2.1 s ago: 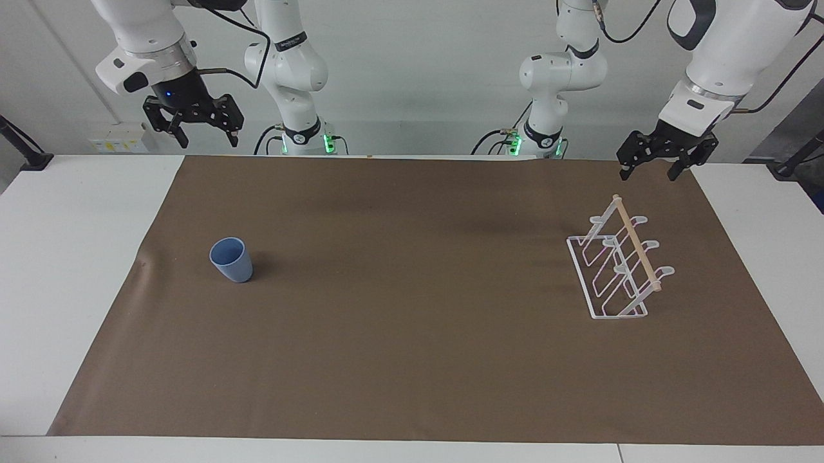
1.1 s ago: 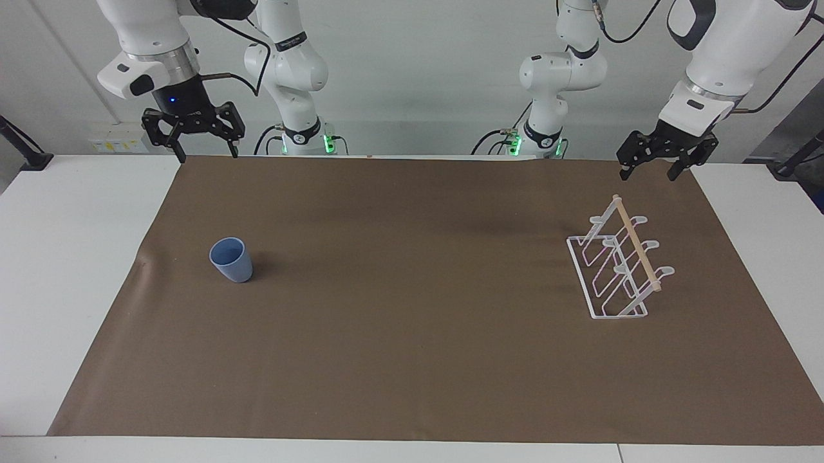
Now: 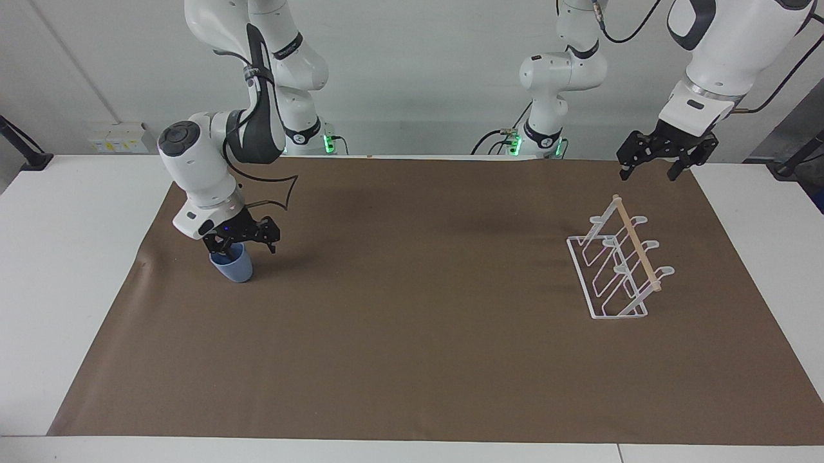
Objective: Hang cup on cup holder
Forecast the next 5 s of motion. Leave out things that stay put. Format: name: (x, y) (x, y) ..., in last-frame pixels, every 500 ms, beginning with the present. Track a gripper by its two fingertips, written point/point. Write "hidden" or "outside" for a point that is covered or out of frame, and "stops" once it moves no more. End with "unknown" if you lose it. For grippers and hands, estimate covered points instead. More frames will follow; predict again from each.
blue plastic cup: (232, 260) (232, 260) (235, 263) (235, 264) (246, 263) (278, 261) (339, 250) (403, 226) (467, 207) (502, 187) (515, 172)
robot's left gripper: (626, 176)/(671, 176) (626, 176)/(670, 176) (626, 176)/(670, 176) (626, 176)/(670, 176) (626, 176)/(670, 176) (626, 176)/(670, 176) (625, 176)/(669, 176) (617, 175)/(656, 173) (600, 175)/(608, 157) (584, 190)/(570, 163) (580, 193)/(561, 166)
robot's right gripper: (235, 258)/(272, 251) (236, 259)/(270, 253) (251, 259)/(257, 258) (249, 258)/(251, 258) (253, 255)/(255, 255) (284, 248)/(286, 248) (341, 235)/(342, 234) (400, 211)/(401, 209) (467, 193)/(468, 191) (498, 170)/(499, 168) (509, 147)/(510, 145)

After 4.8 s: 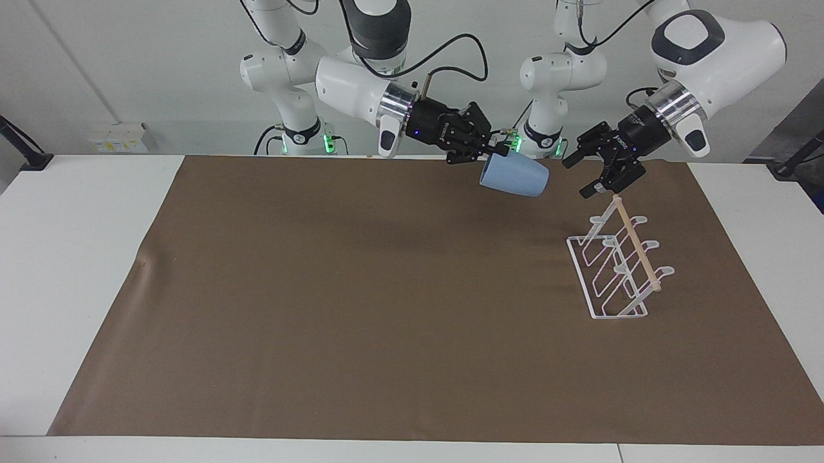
blue plastic cup: (514, 175) (518, 167) (516, 167) (511, 171) (507, 173) (507, 176) (518, 188) (552, 211) (584, 216) (607, 232) (629, 250)
robot's left gripper: (584, 194)/(567, 167) (579, 190)/(559, 164) (541, 185)/(530, 162) (532, 185)/(523, 166) (529, 186)/(523, 170) (527, 186)/(521, 171) (537, 191)/(531, 175) (561, 199)/(557, 185) (590, 202)/(585, 188) (622, 212)/(614, 196) (647, 244)/(631, 223)
robot's right gripper: (507, 155)/(508, 153) (509, 147)/(510, 145) (509, 147)/(510, 145) (505, 151)/(506, 149) (503, 154)/(504, 152) (497, 162)/(510, 139) (488, 167)/(508, 132) (457, 190)/(486, 158) (363, 215)/(395, 192) (262, 231)/(300, 218) (230, 194)/(273, 185)

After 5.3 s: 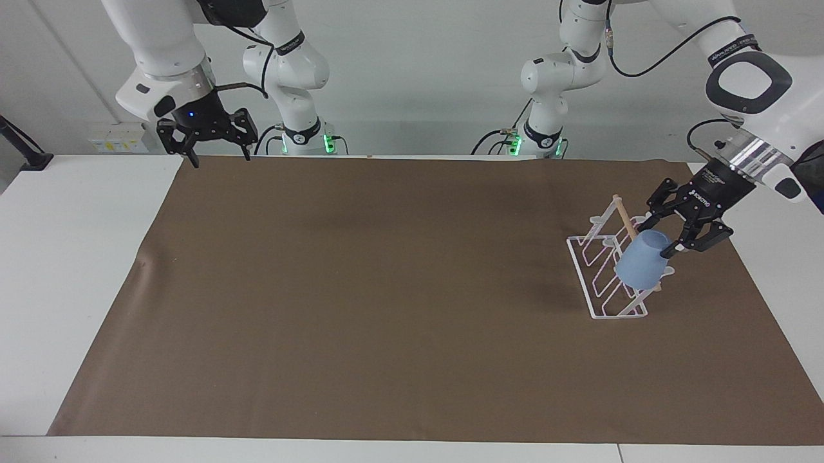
blue plastic cup: (644, 260) (635, 268) (630, 273) (621, 277) (610, 280) stops
robot's left gripper: (665, 254)/(644, 232) (657, 263)/(636, 240) (650, 270)/(629, 248) (653, 273)/(627, 244) (660, 258)/(646, 231) (668, 227)/(686, 211) (659, 203)/(699, 197) (651, 182)/(696, 178) (627, 179)/(672, 178) stops

